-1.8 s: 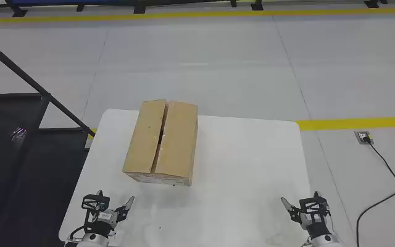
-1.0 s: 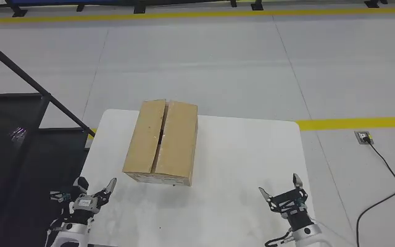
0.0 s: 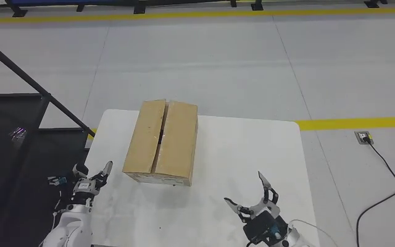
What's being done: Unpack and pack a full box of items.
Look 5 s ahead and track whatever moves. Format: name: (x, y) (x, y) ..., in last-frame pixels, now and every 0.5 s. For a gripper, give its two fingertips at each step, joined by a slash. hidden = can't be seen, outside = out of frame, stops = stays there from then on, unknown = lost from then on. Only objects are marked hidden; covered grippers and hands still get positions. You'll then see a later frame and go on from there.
brown cardboard box: (163, 143) (164, 143) (165, 143) (165, 143) (165, 143) (170, 144) (177, 145) (184, 145) stops
robot's left gripper: (79, 165)/(113, 162) (98, 159)/(130, 159) (96, 163)/(128, 161) (101, 161)/(133, 158) (98, 135)/(129, 130) (111, 129)/(142, 129) (121, 129)/(152, 132) (131, 127)/(161, 132) (113, 141)/(145, 144) (109, 148)/(141, 151) (123, 157)/(153, 162)
robot's right gripper: (222, 201)/(261, 171) (223, 208)/(261, 175) (221, 208)/(258, 174) (215, 206)/(251, 172) (224, 205)/(264, 174) (233, 211)/(274, 181) (230, 213)/(270, 182) (230, 215)/(269, 183) (227, 218)/(263, 184) (221, 220)/(256, 183) (219, 221)/(255, 184)

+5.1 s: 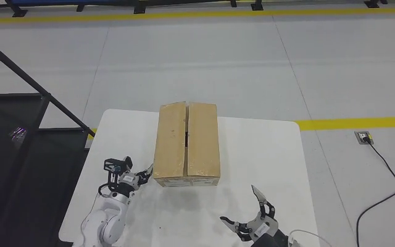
brown cardboard box: (187, 145) (191, 146) (194, 146) (196, 146) (197, 145) (197, 145) (197, 145) (197, 145) (198, 145) (200, 144) (202, 142)
robot's left gripper: (126, 158)/(157, 165) (136, 161)/(165, 170) (151, 164)/(179, 179) (165, 169)/(192, 190) (134, 165)/(163, 179) (107, 164)/(137, 167) stops
robot's right gripper: (219, 222)/(254, 185) (216, 224)/(250, 186) (215, 225)/(248, 186) (214, 225)/(247, 186) (215, 222)/(251, 186) (180, 231)/(200, 195) (175, 214)/(197, 182) (176, 201)/(197, 176) (179, 192)/(199, 169) (193, 187)/(218, 170) (206, 185)/(236, 170)

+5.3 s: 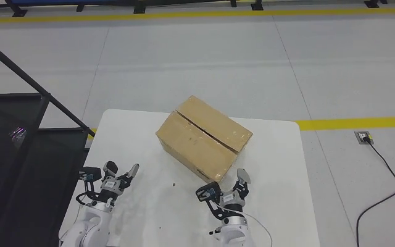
brown cardboard box: (204, 141) (204, 141) (204, 141) (204, 141) (204, 141) (206, 142) (208, 144) (208, 145) (200, 144) (196, 144) (200, 145)
robot's left gripper: (110, 163)/(139, 165) (109, 164)/(139, 167) (113, 135)/(140, 136) (123, 126)/(147, 124) (136, 123)/(160, 124) (145, 126)/(167, 130) (148, 130)/(169, 136) (145, 134)/(165, 140) (131, 138)/(153, 140) (132, 140)/(155, 141) (141, 143)/(164, 147)
robot's right gripper: (213, 183)/(245, 169) (211, 183)/(247, 169) (199, 180)/(240, 163) (213, 177)/(254, 164) (227, 160)/(254, 156) (238, 150)/(253, 149) (241, 152)/(251, 147) (247, 131)/(264, 139) (231, 119)/(246, 127) (236, 119)/(251, 125) (241, 132)/(251, 132)

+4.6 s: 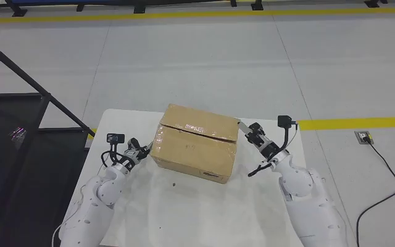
brown cardboard box: (196, 144) (201, 145) (201, 145) (201, 146) (201, 147) (201, 147) (201, 147) (202, 146) (204, 143) stops
robot's left gripper: (135, 141)/(157, 142) (142, 144)/(165, 149) (137, 143)/(159, 146) (139, 140)/(162, 147) (148, 154)/(169, 170) (147, 159)/(168, 177) (149, 161)/(170, 180) (149, 160)/(170, 181) (151, 161)/(172, 182) (153, 161)/(173, 183) (155, 165)/(174, 188)
robot's right gripper: (238, 123)/(251, 126) (242, 133)/(250, 133) (244, 137)/(240, 137) (236, 179)/(227, 159) (222, 215)/(224, 183) (230, 167)/(223, 157) (223, 141)/(222, 147) (225, 119)/(225, 137) (221, 104)/(224, 123) (224, 80)/(229, 102) (221, 76)/(234, 97)

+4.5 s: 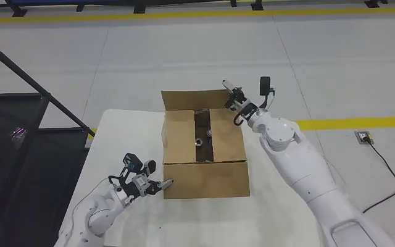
robot's left gripper: (153, 161)/(173, 183) (155, 165)/(174, 188) (155, 169)/(172, 193) (160, 178)/(169, 202) (170, 187)/(172, 201) (172, 193)/(173, 193) (174, 199)/(174, 200) (162, 190)/(163, 203) (122, 161)/(146, 171) (121, 134)/(153, 145) (134, 124)/(164, 136)
robot's right gripper: (224, 80)/(229, 102) (221, 76)/(234, 97) (230, 75)/(238, 97) (251, 77)/(247, 94) stops

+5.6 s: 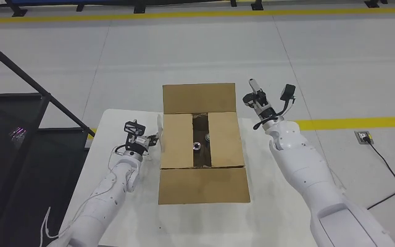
robot's left gripper: (133, 121)/(164, 130) (120, 131)/(152, 138) (115, 143)/(148, 149) (118, 131)/(150, 137) (110, 137)/(144, 141) (112, 147)/(146, 151) (102, 154)/(139, 156) (96, 157)/(135, 163) (100, 154)/(137, 160) (95, 151)/(133, 156) (89, 151)/(124, 158)
robot's right gripper: (252, 79)/(247, 96) (252, 79)/(247, 96) (252, 79)/(247, 96) (252, 79)/(247, 96) (252, 79)/(247, 96) (252, 79)/(247, 96) (242, 84)/(234, 98) (240, 107)/(245, 123) (233, 126)/(238, 137) (245, 105)/(247, 119) (188, 124)/(203, 131)

